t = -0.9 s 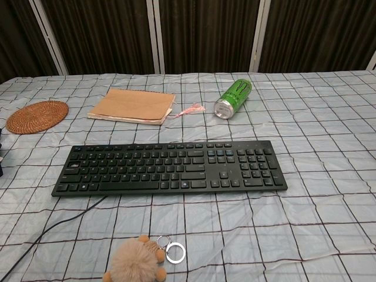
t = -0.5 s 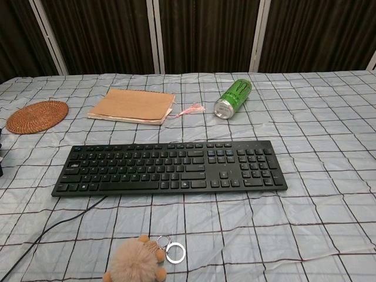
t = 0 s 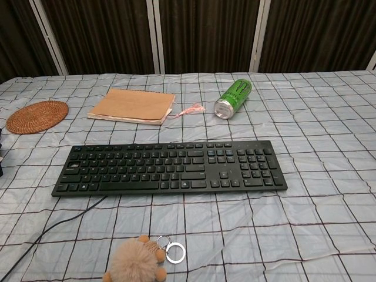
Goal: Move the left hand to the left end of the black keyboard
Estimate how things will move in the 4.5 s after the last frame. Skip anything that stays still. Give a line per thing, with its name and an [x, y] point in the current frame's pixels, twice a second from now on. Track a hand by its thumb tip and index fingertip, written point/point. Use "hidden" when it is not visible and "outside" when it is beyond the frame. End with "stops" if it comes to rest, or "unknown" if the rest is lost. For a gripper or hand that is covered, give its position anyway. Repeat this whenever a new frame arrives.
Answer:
left robot hand: outside outside [29, 170]/[63, 145] [32, 173]/[66, 148] [38, 177]/[69, 153] [45, 182]/[77, 156] [44, 184]/[77, 158] [45, 176]/[77, 149] [48, 146]/[78, 116] outside

